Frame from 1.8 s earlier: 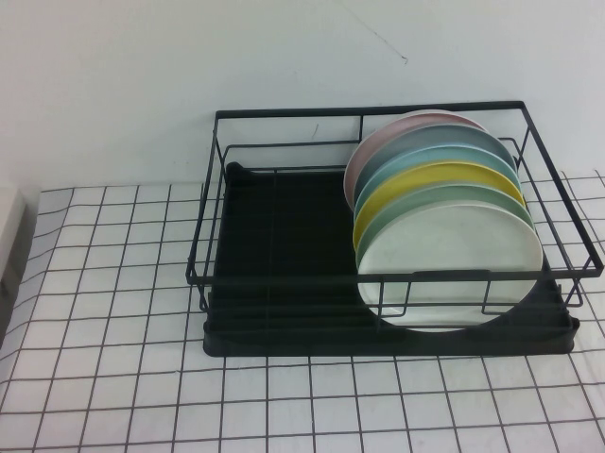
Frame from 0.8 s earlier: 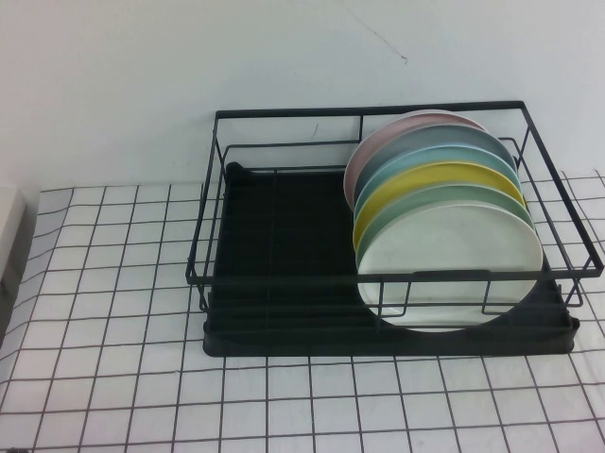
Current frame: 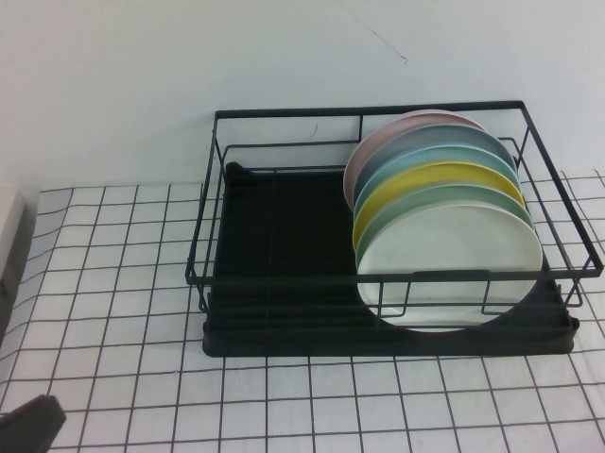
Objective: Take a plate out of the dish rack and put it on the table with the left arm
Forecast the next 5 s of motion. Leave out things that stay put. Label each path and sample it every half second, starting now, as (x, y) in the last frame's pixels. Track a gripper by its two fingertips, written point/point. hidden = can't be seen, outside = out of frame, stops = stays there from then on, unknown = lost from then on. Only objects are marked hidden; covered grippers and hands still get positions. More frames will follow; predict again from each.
white plate: (450, 266) (450, 266) (450, 266) (449, 265) (450, 266) (450, 266) (450, 266) (450, 256) (476, 193) (470, 304) (454, 420)
robot's left gripper: (55, 412)/(55, 412) (211, 314)/(211, 314) (345, 215)/(345, 215) (421, 227)/(435, 257) (426, 229)/(441, 260) (421, 202)/(437, 234) (418, 223)/(433, 253) (420, 224)/(424, 231) (436, 120)/(442, 127) (387, 256)/(394, 262) (417, 397)/(423, 402)

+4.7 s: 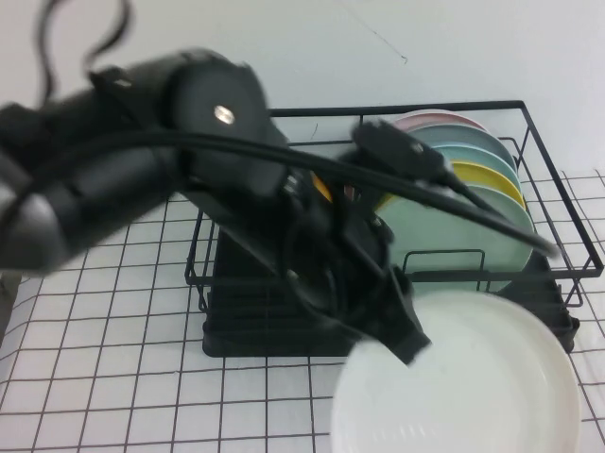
white plate: (457, 398) (452, 435) (438, 430) (432, 435) (426, 441) stops
robot's left gripper: (404, 336)/(411, 342) (409, 403)/(415, 408) (384, 396)/(396, 404) (359, 352)/(390, 375) (388, 322)/(389, 323) (278, 418)/(279, 418) outside (113, 427)/(113, 427) outside outside outside

